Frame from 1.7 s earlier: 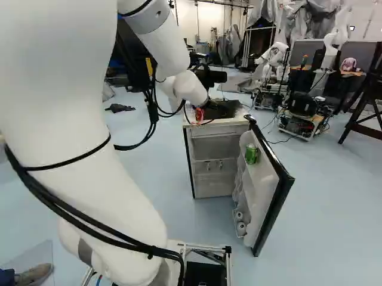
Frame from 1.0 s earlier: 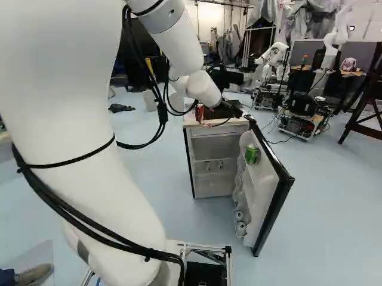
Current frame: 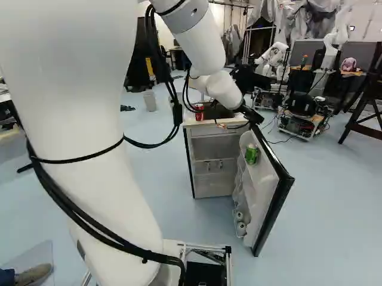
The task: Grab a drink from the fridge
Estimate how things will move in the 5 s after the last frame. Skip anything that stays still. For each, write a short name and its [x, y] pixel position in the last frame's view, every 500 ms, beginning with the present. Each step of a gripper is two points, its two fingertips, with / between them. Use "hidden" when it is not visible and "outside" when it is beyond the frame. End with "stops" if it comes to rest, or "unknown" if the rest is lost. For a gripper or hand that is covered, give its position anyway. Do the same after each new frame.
black mini fridge door: [263, 184] [263, 184] [263, 184] [263, 184] [263, 184] [263, 184] [263, 184] [263, 184] [261, 184] [259, 184] [252, 184]
black robot gripper: [260, 123]/[263, 119] [269, 129]/[272, 126] [277, 135]/[282, 132] [284, 144]/[290, 141] [290, 153]/[297, 151] [294, 162]/[301, 160] [293, 169]/[301, 166] [292, 172]/[300, 169] [288, 172]/[296, 170] [284, 173]/[292, 171] [281, 172]/[289, 170]

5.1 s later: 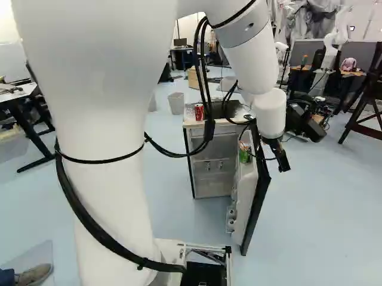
black mini fridge door: [251, 184] [245, 183] [239, 181] [234, 179] [230, 177] [226, 175] [224, 172] [222, 170] stops
black robot gripper: [281, 172]/[289, 169] [276, 171]/[284, 169] [270, 171]/[277, 168] [262, 170]/[268, 168] [254, 170]/[260, 167] [256, 168]/[262, 165] [261, 166]/[266, 162] [267, 160]/[271, 156] [266, 152]/[268, 148] [259, 144]/[261, 139] [255, 145]/[256, 142]

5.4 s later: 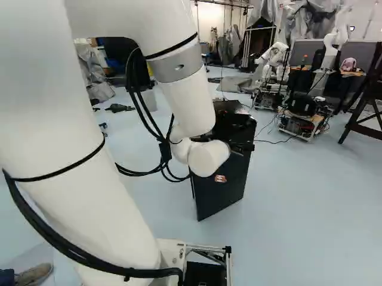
black mini fridge door: [221, 169] [221, 169] [221, 168] [221, 167] [221, 166] [220, 165] [220, 163] [219, 162] stops
black robot gripper: [252, 149]/[254, 145] [246, 151]/[247, 148] [241, 151]/[242, 148] [237, 151]/[239, 148] [234, 148]/[235, 145] [230, 145]/[232, 142] [228, 142]/[230, 140] [226, 139]/[229, 137] [224, 136]/[227, 134] [222, 137]/[223, 134] [220, 137]/[219, 134]

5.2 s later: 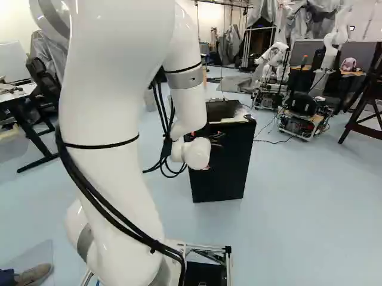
black robot gripper: [219, 137]/[217, 133] [217, 126]/[205, 123] [213, 120]/[195, 119] [212, 116]/[193, 115] [211, 113]/[193, 113] [209, 112]/[194, 112] [205, 112]/[195, 112] [204, 110]/[195, 110] [203, 107]/[194, 107] [202, 105]/[193, 106] [199, 105]/[190, 105]

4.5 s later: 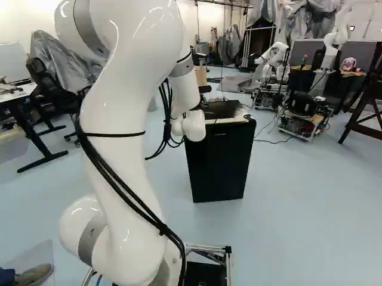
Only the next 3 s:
red soda can: hidden hidden [188, 106] [181, 117] [177, 128] [176, 135] [175, 136]
black robot gripper: [202, 105]/[193, 106] [199, 105]/[190, 105] [193, 107]/[183, 107] [186, 118]/[176, 117] [183, 129]/[172, 129] [181, 136]/[171, 136] [181, 138]/[170, 137]

